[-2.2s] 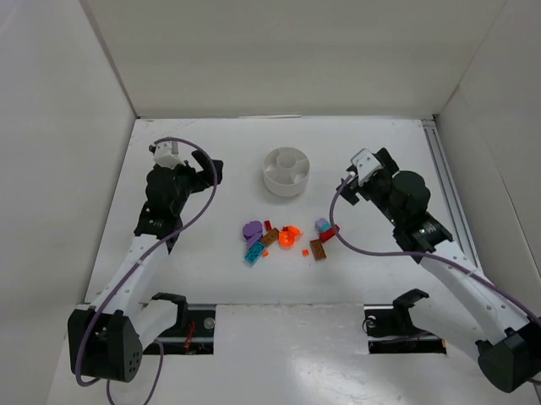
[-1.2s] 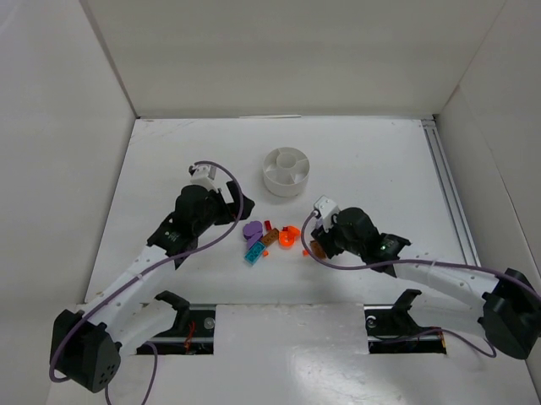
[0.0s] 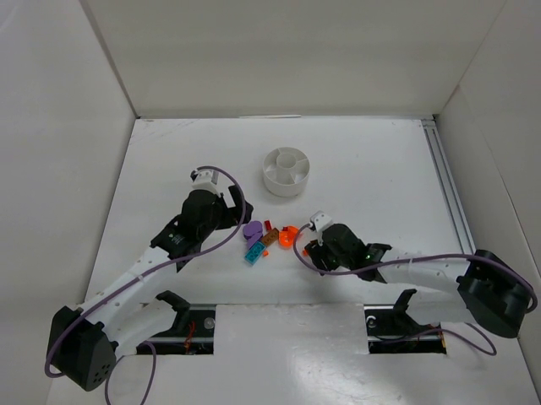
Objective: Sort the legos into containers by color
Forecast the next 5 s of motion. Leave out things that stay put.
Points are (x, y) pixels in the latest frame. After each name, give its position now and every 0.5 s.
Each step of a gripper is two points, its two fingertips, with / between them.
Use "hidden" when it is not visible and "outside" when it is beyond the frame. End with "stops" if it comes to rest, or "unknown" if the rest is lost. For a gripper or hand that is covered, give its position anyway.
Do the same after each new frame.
brown flat lego plate: hidden hidden (308, 213) hidden hidden hidden hidden (287, 165) stops
robot's left gripper: (224, 210)/(251, 206) (223, 211)/(250, 207) (223, 213)/(250, 209) (221, 216)/(249, 211) (221, 216)/(249, 212) (221, 217)/(249, 212) (221, 217)/(249, 212) (238, 224)/(266, 225) (253, 235)/(275, 236) (245, 236)/(260, 236) (239, 235)/(248, 234)
robot's right gripper: (313, 261)/(328, 249) (315, 253)/(322, 247) (308, 180)/(314, 171) (299, 135)/(300, 124) (301, 156)/(298, 146) (299, 160)/(296, 150) (297, 163)/(291, 143) (345, 160)/(368, 133) (350, 202)/(373, 177) stops

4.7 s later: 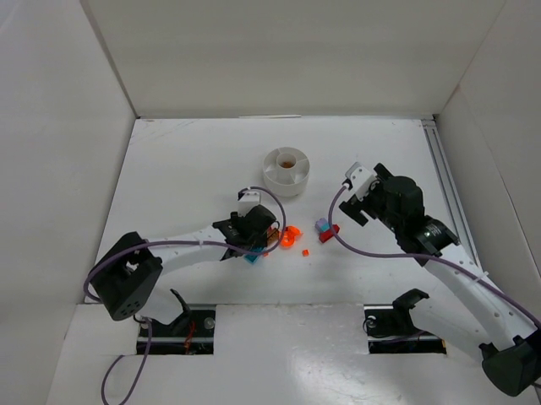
purple lego brick: hidden (251, 240) (251, 240) (251, 240) hidden hidden hidden hidden hidden (273, 163) (273, 163)
robot's left gripper: (247, 235)/(259, 235) (234, 233)/(243, 232) (239, 230)/(250, 229) (239, 237)/(245, 236) (249, 205)/(255, 204) (276, 158)/(282, 157) (260, 136)/(266, 136) (270, 147)/(275, 147) (258, 155)/(276, 158) (233, 193)/(260, 183) (229, 224)/(249, 208)
robot's right gripper: (352, 201)/(375, 178) (354, 200)/(377, 177) (355, 201)/(378, 177) (357, 200)/(380, 177) (361, 199)/(385, 176) (366, 197)/(391, 175) stops

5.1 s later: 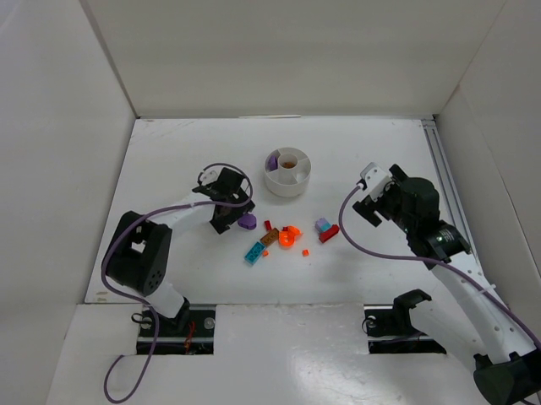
rounded purple lego piece: (247, 220) (248, 222) (249, 213) (251, 186) (262, 162) (271, 155) hidden hidden (257, 132) stops
robot's left gripper: (230, 225)/(249, 211) (239, 221)/(248, 214) (243, 217)/(250, 212) (238, 165)/(247, 160) (248, 144)/(257, 140) (261, 142)/(270, 138) (261, 149)/(274, 143) (261, 155)/(277, 149) (219, 140)/(242, 131) (244, 123)/(267, 124) (247, 116)/(269, 120)
robot's right gripper: (366, 202)/(389, 179) (365, 204)/(388, 181) (365, 204)/(389, 181) (366, 204)/(390, 181) (372, 206)/(396, 184) stops

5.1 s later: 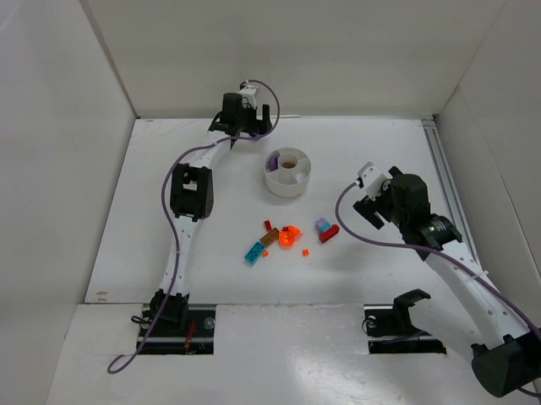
rounded purple lego piece: (257, 132) hidden hidden (259, 140) (274, 169) (277, 172) stops
robot's left gripper: (249, 121)/(270, 126) (253, 127)/(263, 129) (249, 128)/(256, 129) (265, 144)/(271, 146) (271, 157)/(277, 159) (269, 159)/(283, 164) (271, 152)/(278, 153) (270, 151)/(277, 148) (269, 154)/(276, 151) (271, 160)/(280, 155) (271, 159)/(279, 155)

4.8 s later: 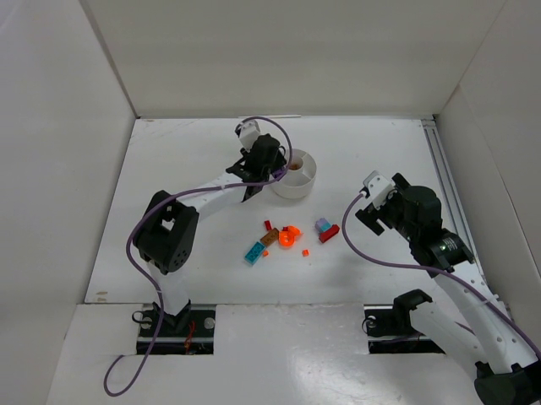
small red lego piece: (268, 225) (268, 225) (268, 225) (268, 225) hidden hidden hidden hidden hidden hidden (292, 181)
robot's left gripper: (269, 160)/(279, 155) (263, 166)/(280, 158) (235, 184)/(263, 176) (207, 226)/(231, 208) (198, 233)/(220, 214) (198, 234)/(221, 215) (198, 235)/(221, 216) (199, 235)/(223, 216) (211, 226)/(237, 213) (220, 223)/(247, 214) (224, 218)/(251, 211)
robot's right gripper: (368, 211)/(392, 188) (365, 212)/(388, 188) (330, 224)/(342, 197) (264, 232)/(277, 209) (255, 227)/(270, 213) (256, 228)/(268, 219) (258, 227)/(269, 218) (263, 226)/(266, 223) (275, 184)/(278, 181) (287, 168)/(289, 164) (288, 171)/(291, 164)

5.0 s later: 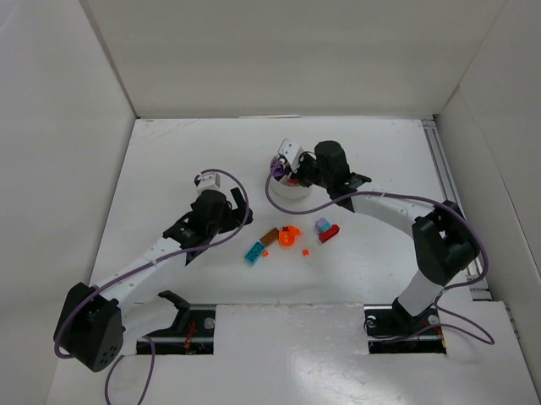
brown lego brick: (270, 237) (270, 237) (270, 237) hidden hidden hidden (229, 224) (229, 224) (229, 224) (232, 223) hidden
robot's left gripper: (224, 218)/(251, 211) (234, 219)/(261, 219) (257, 235)/(279, 243) (261, 233)/(275, 238) (261, 231)/(269, 233) (263, 177)/(273, 176) (282, 149)/(292, 148) (235, 170)/(261, 164) (208, 226)/(234, 214) (215, 228)/(240, 218) (231, 224)/(249, 218)
robot's right gripper: (288, 171)/(291, 164) (292, 180)/(299, 168) (320, 191)/(330, 177) (330, 192)/(342, 179) (340, 194)/(353, 180) (353, 193)/(368, 178) (362, 199)/(378, 186) (363, 203)/(379, 188) (360, 206)/(375, 190) stops

